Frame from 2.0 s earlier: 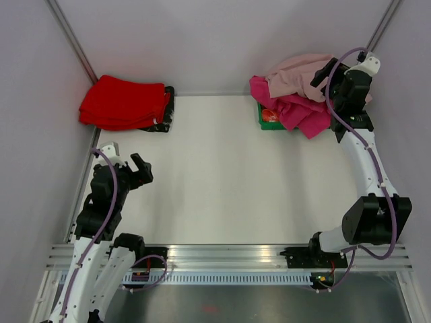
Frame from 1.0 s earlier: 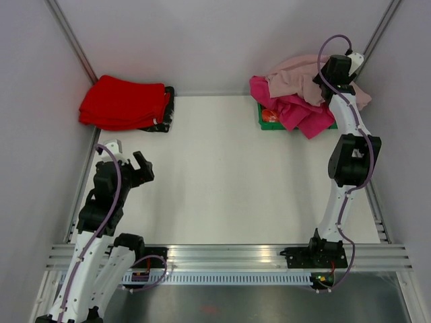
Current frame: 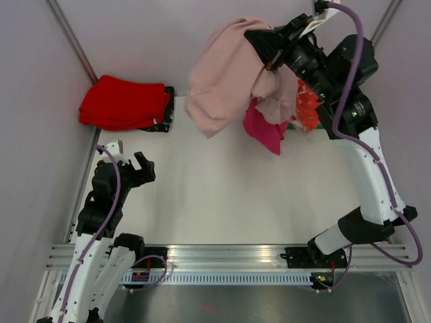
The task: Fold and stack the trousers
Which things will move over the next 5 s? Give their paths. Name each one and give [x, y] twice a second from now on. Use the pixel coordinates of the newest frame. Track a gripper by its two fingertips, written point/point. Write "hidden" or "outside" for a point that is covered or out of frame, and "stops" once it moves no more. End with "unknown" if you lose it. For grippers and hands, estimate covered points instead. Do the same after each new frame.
pale pink trousers: [237, 78] [217, 141] [204, 186] [204, 191] stops
magenta trousers: [268, 120] [243, 125] [226, 129] [226, 129] [226, 129] [224, 128] [232, 100] [331, 69] [315, 85] [306, 95] [306, 95]
robot's left gripper: [129, 168]/[152, 163] [115, 172]/[139, 164] [112, 176]/[135, 166] [106, 181]/[128, 167] [131, 178]/[153, 168] [133, 178]/[154, 169] [136, 174]/[158, 166] [137, 172]/[158, 163] [141, 170]/[161, 161] [144, 169]/[165, 162] [159, 178]/[177, 174]
robot's right gripper: [248, 30]/[248, 30] [195, 132]/[195, 132] [200, 187]/[201, 186] [199, 136]/[219, 128] [206, 145]/[226, 142] [217, 146]/[217, 146] [242, 78]/[242, 78] [344, 39]/[344, 39] [298, 64]/[298, 64] [269, 80]/[286, 83] [263, 69]/[287, 65]

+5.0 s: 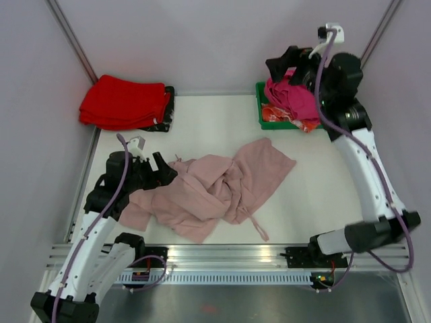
pale pink trousers: [206, 190] [206, 190] [206, 189] [203, 178] [199, 161] [198, 160] [196, 160] [195, 160] [202, 160] [234, 180] [249, 200]
robot's left gripper: [157, 176]/[176, 173] [175, 192]/[196, 193] [186, 185]/[200, 184] [182, 140]/[182, 140] [167, 129]/[167, 129] [158, 131]/[158, 131] [157, 130]/[157, 130] [161, 134]/[161, 134] [149, 129]/[149, 129] [152, 158]/[152, 158] [182, 177]/[197, 180]
robot's right gripper: [267, 63]/[290, 61] [241, 179]/[259, 179] [232, 209]/[250, 208] [217, 205]/[235, 202] [185, 186]/[204, 182] [171, 177]/[190, 171] [190, 190]/[209, 183] [175, 177]/[190, 171] [198, 156]/[198, 156] [256, 144]/[256, 144] [220, 178]/[224, 177]

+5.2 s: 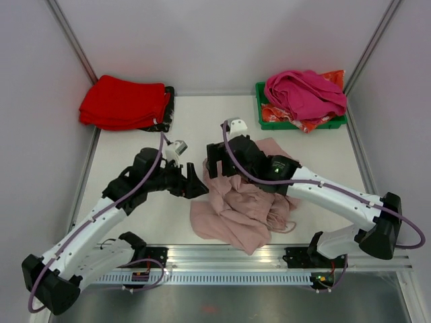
pale pink trousers: [246, 200] [246, 200] [246, 200] [246, 199] [245, 199] [244, 198] [240, 197] [235, 196] [230, 195] stops
robot's left gripper: [193, 185]/[207, 189] [200, 186]/[217, 189] [200, 185]/[217, 187] [205, 188]/[215, 189] [198, 185]/[198, 185] [195, 184]/[195, 184] [177, 177]/[177, 177] [148, 169]/[148, 169] [203, 170]/[218, 178] [244, 180]/[254, 193] [245, 189]/[245, 189]
robot's right gripper: [207, 164]/[230, 158] [257, 183]/[279, 187] [254, 202]/[272, 208] [256, 187]/[273, 193] [255, 195]/[271, 201] [251, 200]/[263, 206] [258, 180]/[258, 180] [272, 189]/[272, 189] [264, 205]/[275, 209] [285, 168]/[307, 180] [272, 173]/[291, 180]

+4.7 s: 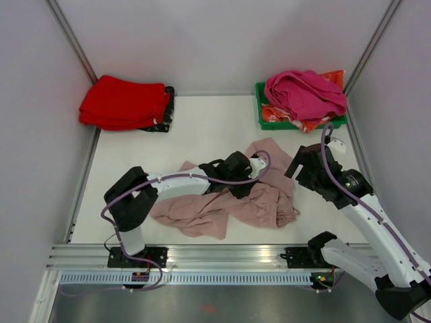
pale pink trousers: [228, 195] [227, 195] [226, 194] [224, 193] [224, 192] [222, 192] [227, 198] [229, 200] [229, 199] [214, 189] [202, 188]
robot's left gripper: [246, 190]/[249, 193] [240, 176]/[240, 176] [227, 168]/[227, 168] [231, 165]/[231, 165] [231, 163]/[231, 163] [217, 177]/[217, 177] [208, 200]/[218, 219] [245, 167]/[259, 183] [268, 175]/[273, 181] [197, 127]/[197, 127] [144, 171]/[148, 169]
robot's right gripper: [289, 170]/[310, 182] [256, 178]/[273, 180] [250, 174]/[263, 170] [231, 191]/[245, 184] [232, 184]/[233, 184] [236, 193]/[247, 188] [265, 173]/[287, 181] [317, 164]/[334, 182] [318, 164]/[333, 182] [293, 161]/[308, 174] [249, 181]/[265, 185]

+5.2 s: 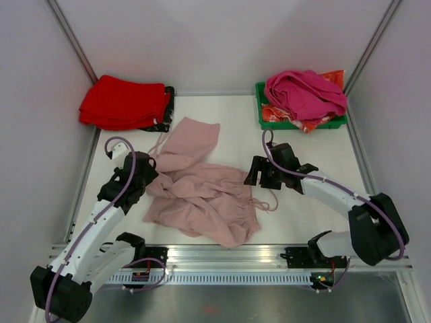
pale pink trousers: [200, 190] [199, 190] [199, 190] [203, 190] [217, 186] [232, 180] [232, 180] stops
robot's left gripper: [140, 177]/[151, 169] [147, 152]/[169, 148] [192, 133]/[210, 142] [208, 145]/[213, 148] [176, 119]/[176, 119] [119, 164]/[119, 164] [106, 166]/[122, 148] [171, 157]/[192, 154] [170, 172]/[188, 165] [173, 167]/[189, 159] [175, 159]/[175, 159]
robot's right gripper: [245, 182]/[260, 185] [238, 177]/[251, 180] [250, 177]/[250, 177] [262, 177]/[262, 177] [276, 171]/[276, 171] [301, 148]/[301, 148] [304, 152]/[304, 152] stops

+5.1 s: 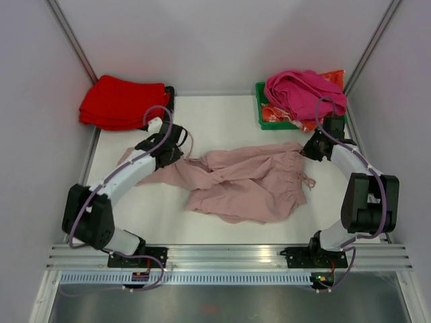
pale pink trousers: [228, 179] [228, 179] [228, 179] [228, 180] [226, 177] [222, 172] [220, 176] [220, 176] stops
robot's left gripper: [174, 156]/[174, 156] [153, 199]/[164, 189] [144, 147]/[165, 135] [152, 160]/[171, 160] [155, 169]/[155, 169] [113, 168]/[116, 162] [112, 176]/[127, 157] [127, 158]/[147, 154] [132, 156]/[149, 154] [126, 150]/[126, 150] [94, 162]/[94, 162]
robot's right gripper: [302, 153]/[302, 153] [305, 152]/[305, 152] [305, 149]/[305, 149] [304, 150]/[304, 150] [303, 149]/[303, 149] [304, 149]/[304, 149] [304, 149]/[304, 149] [304, 150]/[304, 150] [304, 150]/[304, 150] [304, 149]/[304, 149] [309, 148]/[309, 148]

